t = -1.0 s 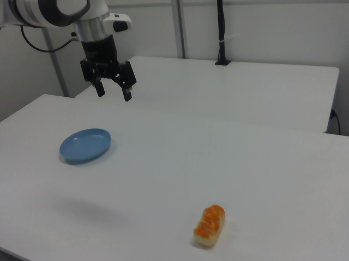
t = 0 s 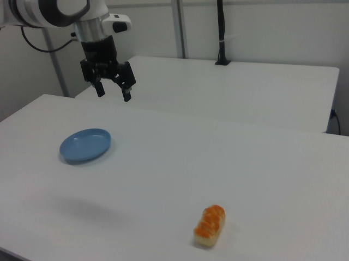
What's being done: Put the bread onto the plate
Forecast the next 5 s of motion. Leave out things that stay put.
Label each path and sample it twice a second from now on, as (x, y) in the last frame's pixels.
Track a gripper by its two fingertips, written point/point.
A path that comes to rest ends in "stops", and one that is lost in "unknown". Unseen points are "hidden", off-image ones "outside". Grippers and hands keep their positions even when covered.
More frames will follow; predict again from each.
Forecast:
golden bread roll: (209, 225) (209, 225) (209, 225) (209, 225) (209, 225) (209, 225) (209, 223) (189, 192) (140, 124) (95, 115) (84, 130)
gripper: (127, 100)/(103, 97) (137, 98)/(112, 94) (173, 124)/(142, 121) (213, 171)/(182, 167) (220, 206)/(188, 201) (225, 223)/(194, 217) (220, 235)/(197, 228) (198, 204)/(190, 201) (139, 130)/(135, 128) (91, 119)/(88, 118) (82, 134)/(80, 133)

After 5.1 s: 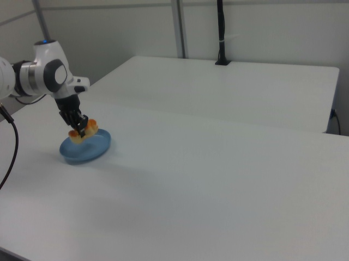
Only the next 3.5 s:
golden bread roll: (83, 132) (85, 137) (87, 142) stops
gripper: (82, 136)/(80, 135) (86, 141)/(83, 140) (92, 145)/(80, 141) (93, 140)/(79, 135) (96, 110)/(83, 102) (109, 86)/(94, 79) (130, 91)/(108, 87) (134, 99)/(112, 94)

